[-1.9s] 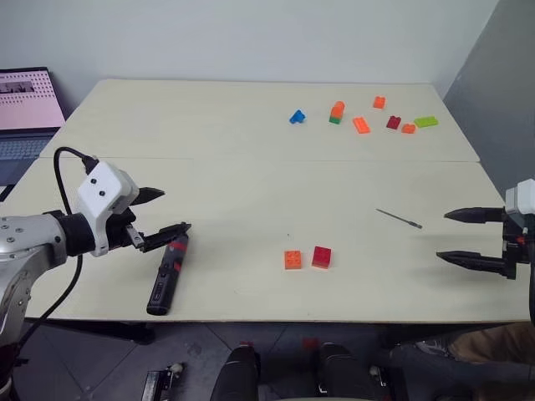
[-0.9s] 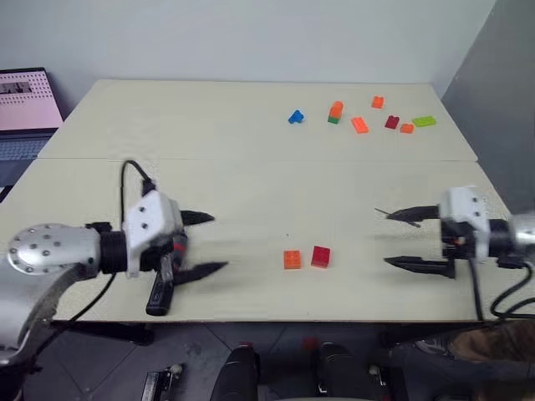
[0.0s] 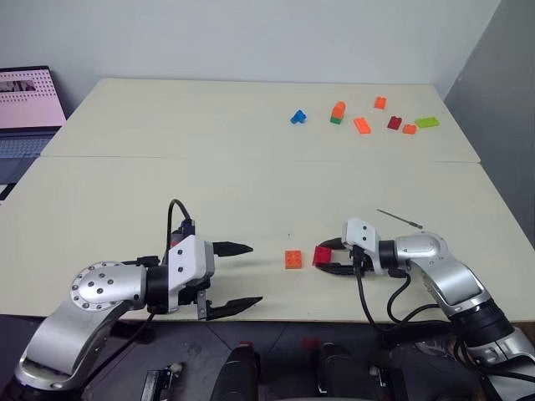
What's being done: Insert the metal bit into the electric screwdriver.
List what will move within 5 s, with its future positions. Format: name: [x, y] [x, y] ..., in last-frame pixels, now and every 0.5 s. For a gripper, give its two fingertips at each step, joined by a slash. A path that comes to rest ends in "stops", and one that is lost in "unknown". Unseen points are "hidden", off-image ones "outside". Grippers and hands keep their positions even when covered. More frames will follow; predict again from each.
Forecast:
red and orange brick stack: [322, 256] [365, 214] [455, 213] [460, 212] [457, 211] [458, 213] [462, 214] [462, 214] [458, 212] [455, 210] [452, 209]
square orange brick: [293, 260] [296, 259] [290, 258] [289, 258] [286, 257] [287, 257] [310, 235] [395, 223] [464, 240] hidden hidden
thin metal bit: [400, 219] [404, 221] [395, 216] [393, 215] [390, 213] [392, 214] [395, 216] hidden [390, 214] [388, 213] [385, 212]
left gripper: [253, 250]/[263, 297] [275, 234]/[288, 284] [303, 225]/[316, 275] [278, 226]/[291, 272] [247, 241]/[255, 288] [239, 249]/[247, 297] [250, 241]/[259, 288] [282, 226]/[293, 274] [300, 224]/[311, 271] [227, 211]/[259, 238] [163, 225]/[208, 232]
right gripper: [318, 246]/[315, 266] [365, 206]/[356, 220] [454, 208]/[444, 219] [466, 207]/[443, 204] [346, 221]/[339, 253] [290, 242]/[289, 272] [309, 226]/[305, 244] [396, 217]/[385, 228] [460, 235]/[447, 244] [403, 208]/[386, 235] [334, 198]/[327, 239]

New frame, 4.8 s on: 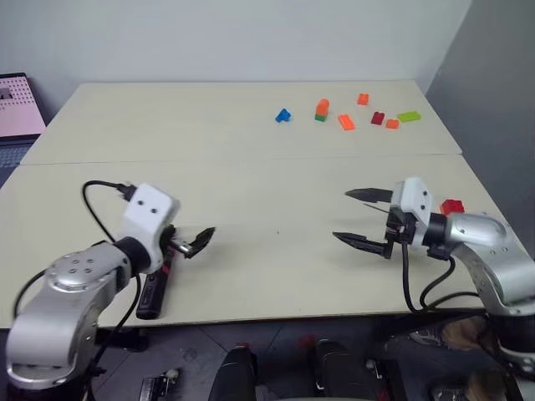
black electric screwdriver: [159, 275] [161, 273] [162, 272] [162, 272] [168, 262] [177, 247] [226, 223] [292, 204] [282, 211] [265, 218] [274, 215]
left gripper: [169, 221]/[216, 227] [154, 231]/[195, 239] [148, 236]/[184, 245] [154, 234]/[188, 241] [163, 224]/[194, 231] [175, 210]/[203, 217] [225, 188]/[251, 195] [291, 171]/[314, 178] [280, 181]/[299, 189] [258, 192]/[277, 201] [268, 189]/[286, 202]
right gripper: [344, 194]/[332, 233] [319, 204]/[319, 249] [311, 208]/[319, 257] [316, 207]/[326, 258] [317, 208]/[327, 259] [321, 209]/[329, 259] [333, 201]/[335, 249] [348, 185]/[340, 232] [349, 185]/[339, 231] [353, 188]/[343, 233] [373, 189]/[361, 224]

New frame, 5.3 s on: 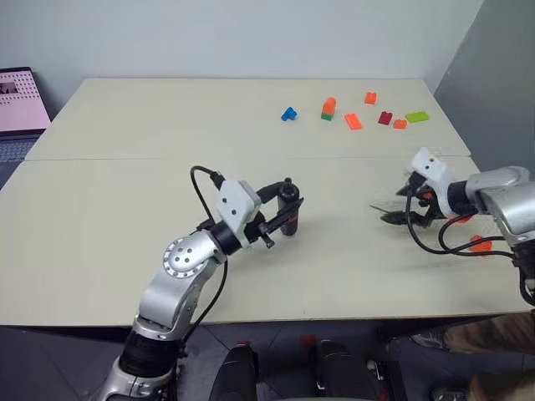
black electric screwdriver: [288, 208] [290, 212] [289, 213] [287, 211] [282, 206] [277, 201] stops
thin metal bit: [393, 215] [390, 214] [385, 211] [366, 194] [333, 161] [299, 129] [274, 119] [266, 131] [263, 141] [263, 145] [258, 141]
left gripper: [285, 183]/[303, 198] [288, 188]/[306, 202] [287, 189]/[304, 203] [285, 187]/[303, 201] [277, 182]/[296, 193] [270, 177]/[289, 186] stops
right gripper: [395, 193]/[380, 217] [398, 204]/[386, 224] [391, 206]/[384, 217] [371, 193]/[368, 197] [336, 164]/[333, 168] [301, 135]/[298, 139] [275, 125]/[272, 129] [268, 136]/[264, 140] [264, 144]/[260, 148] stops

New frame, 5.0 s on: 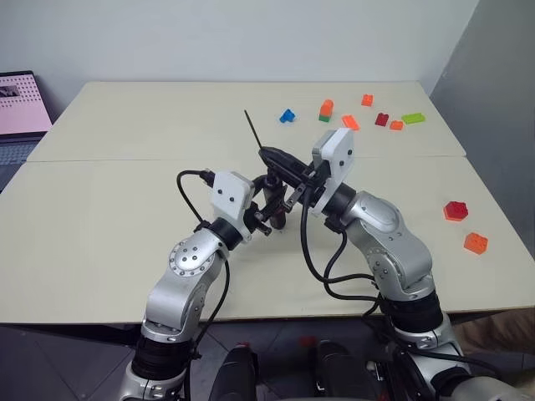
black electric screwdriver: [274, 199] [274, 199] [273, 201] [273, 200] [273, 200] [273, 200] [273, 197] [270, 185] stops
thin metal bit: [258, 141] [266, 141] [266, 134] [265, 127] [263, 135] [267, 135] [270, 128] [281, 104] [275, 106] [262, 121] [260, 125]
left gripper: [267, 175]/[287, 185] [267, 175]/[286, 185] [266, 178]/[285, 188] [266, 175]/[285, 185] [267, 175]/[287, 186] [267, 175]/[287, 187] [266, 172]/[286, 183] [261, 161]/[282, 169] [257, 163]/[281, 169] stops
right gripper: [262, 148]/[258, 152] [267, 150]/[264, 155] [269, 145]/[266, 150] [268, 140]/[264, 144] [266, 147]/[262, 151] [270, 147]/[266, 151] [272, 141]/[268, 145] [281, 119]/[277, 123] [274, 119]/[270, 123] [264, 132]/[260, 136] [263, 135]/[259, 140]

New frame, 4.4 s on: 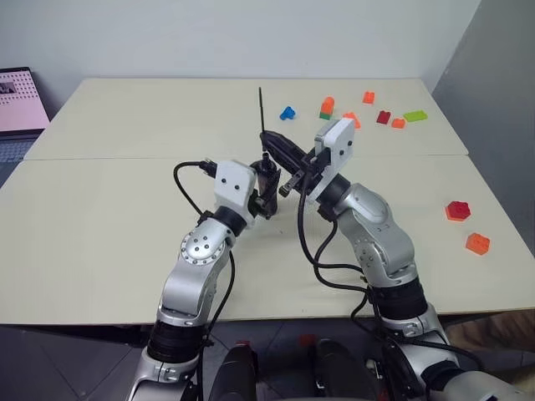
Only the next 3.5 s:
black electric screwdriver: [267, 186] [267, 186] [266, 186] [266, 186] [266, 186] [261, 183] [248, 173] [243, 179]
thin metal bit: [262, 120] [261, 124] [259, 129] [260, 133] [261, 138] [266, 139] [278, 137] [302, 167]
left gripper: [257, 164]/[281, 170] [257, 164]/[280, 170] [256, 164]/[279, 171] [256, 165]/[279, 171] [256, 165]/[279, 171] [254, 162]/[276, 171] [251, 156]/[267, 169] [259, 169]/[267, 189]
right gripper: [264, 131]/[260, 135] [263, 134]/[259, 139] [262, 137]/[258, 142] [263, 141]/[259, 146] [263, 145]/[260, 150] [282, 146]/[276, 157] [329, 146]/[316, 172] [368, 155]/[353, 197]

